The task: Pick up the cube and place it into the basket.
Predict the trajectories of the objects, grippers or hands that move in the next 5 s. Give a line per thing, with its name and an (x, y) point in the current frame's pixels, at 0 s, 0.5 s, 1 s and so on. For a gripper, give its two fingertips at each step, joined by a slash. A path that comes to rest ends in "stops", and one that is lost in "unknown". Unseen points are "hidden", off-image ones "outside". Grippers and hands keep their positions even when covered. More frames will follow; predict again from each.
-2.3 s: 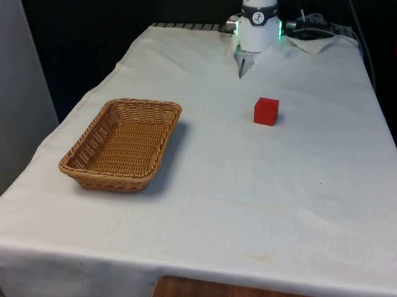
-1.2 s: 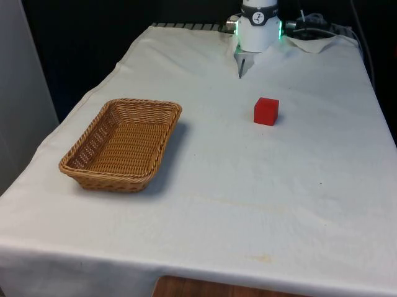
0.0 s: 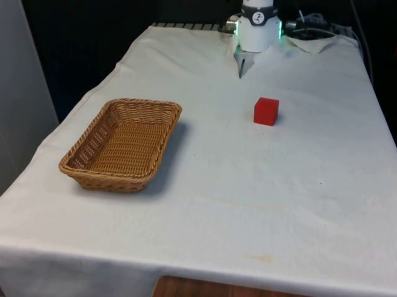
black two-finger gripper: outside (233, 7)/(276, 12) (235, 9)/(278, 14) (243, 10)/(286, 16) (251, 12)/(294, 18) (253, 19)/(295, 25) (252, 34)/(294, 40) (251, 53)/(291, 59) (250, 65)/(289, 72) (249, 71)/(288, 78) (249, 78)/(287, 85)

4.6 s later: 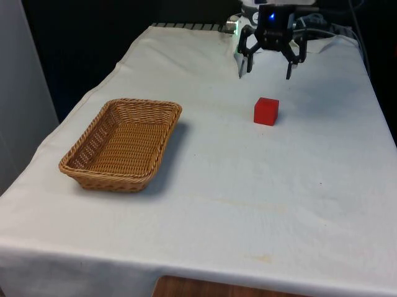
black two-finger gripper: (249, 72)/(288, 79) (249, 79)/(287, 87) (248, 87)/(286, 94) (248, 92)/(286, 100) (248, 97)/(285, 105) (247, 102)/(284, 109) (247, 108)/(283, 115) (247, 109)/(282, 117) (247, 110)/(282, 118) (250, 110)/(280, 117) (254, 111)/(277, 116)

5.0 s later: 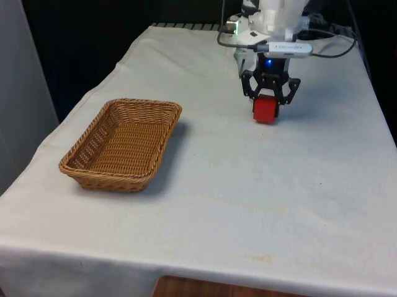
red cube: (265, 109) (267, 98) (270, 86) (271, 76) (272, 64) (274, 49) (274, 35) (274, 23) (270, 16) (264, 13) (253, 13)
black two-finger gripper: (254, 111)/(277, 116) (256, 100)/(279, 105) (258, 89)/(282, 94) (259, 80)/(284, 84) (260, 68)/(285, 72) (261, 53)/(287, 57) (261, 40)/(288, 44) (260, 29)/(287, 32) (256, 22)/(284, 25) (250, 18)/(278, 22) (239, 18)/(268, 21)

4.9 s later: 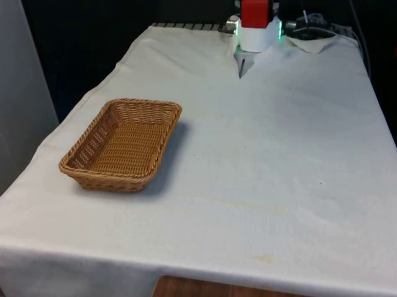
red cube: (255, 12) (244, 13) (234, 17) (225, 20) (214, 24) (199, 31) (183, 37) (165, 42) (149, 48) (134, 54) (120, 61)
black two-finger gripper: (241, 18)/(270, 21) (230, 18)/(260, 22) (221, 22)/(251, 25) (212, 25)/(241, 29) (201, 30)/(231, 33) (186, 35)/(216, 39) (171, 41)/(200, 46) (154, 46)/(182, 51) (138, 52)/(167, 57) (124, 57)/(152, 63) (109, 63)/(137, 69)

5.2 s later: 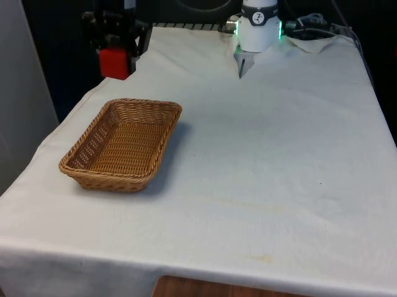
red cube: (115, 64) (115, 68) (117, 79) (119, 91) (122, 104) (125, 118) (127, 129) (129, 134) (130, 139) stops
black two-finger gripper: (105, 66)/(133, 72) (105, 70)/(133, 77) (107, 80)/(134, 88) (110, 92)/(136, 99) (113, 105)/(138, 114) (116, 119)/(140, 127) (118, 129)/(142, 138) (120, 134)/(143, 143) (121, 139)/(144, 149) (119, 137)/(146, 148) (115, 133)/(147, 145)

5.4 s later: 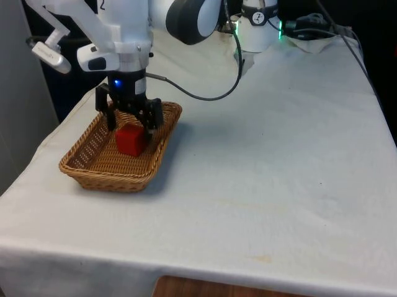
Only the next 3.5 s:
black two-finger gripper: (112, 129)/(148, 143) (108, 122)/(145, 135) (105, 111)/(143, 123) (106, 100)/(146, 111) (112, 88)/(153, 99) (121, 75)/(164, 84) (136, 62)/(181, 71) (155, 56)/(202, 64)

